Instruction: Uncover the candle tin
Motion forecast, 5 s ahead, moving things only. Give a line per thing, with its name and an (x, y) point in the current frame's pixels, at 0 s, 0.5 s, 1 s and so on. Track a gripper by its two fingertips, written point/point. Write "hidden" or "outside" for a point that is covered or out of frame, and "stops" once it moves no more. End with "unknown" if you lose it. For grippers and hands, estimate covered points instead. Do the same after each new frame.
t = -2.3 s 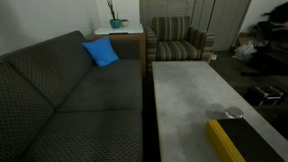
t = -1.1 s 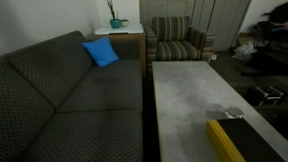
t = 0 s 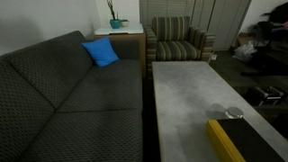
gripper: outside outside outside outside outside (286, 4)/(286, 13) (260, 36)/(267, 45) (259, 38)/(265, 47) (254, 63)/(255, 70) (254, 62)/(254, 69) (258, 78)/(254, 86)

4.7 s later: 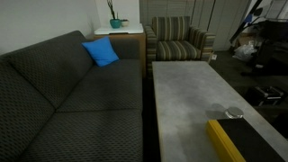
gripper: (256, 64)/(255, 72) (257, 85)/(252, 92) (249, 97)/(243, 103) (246, 98)/(239, 104) (245, 104)/(232, 108) (240, 108)/(226, 111) (237, 112)/(223, 114) (237, 113)/(222, 114) (238, 114)/(222, 114) (240, 111)/(223, 110) (241, 114)/(224, 113)

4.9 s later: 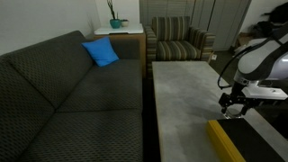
round silver candle lid: (233, 112) (234, 112) (234, 112) (235, 112) (236, 111) (238, 111) (241, 113) (249, 115) (263, 120) (273, 126) (264, 125)
gripper: (241, 114)/(224, 113) (239, 115)/(226, 114) (240, 115)/(227, 114) (240, 115)/(227, 114) (241, 115)/(228, 115) (241, 113)/(231, 114) (244, 112)/(235, 114) (251, 114)/(242, 116) (267, 119)/(255, 120) (277, 126)/(265, 127) (269, 127)/(257, 128)

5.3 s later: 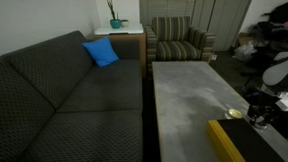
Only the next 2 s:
round silver candle lid: (259, 124) (254, 120) (250, 119) stops
gripper: (264, 124)/(253, 124) (259, 120)/(247, 120) (257, 117)/(242, 118) (255, 111)/(239, 114) (256, 104)/(241, 108)

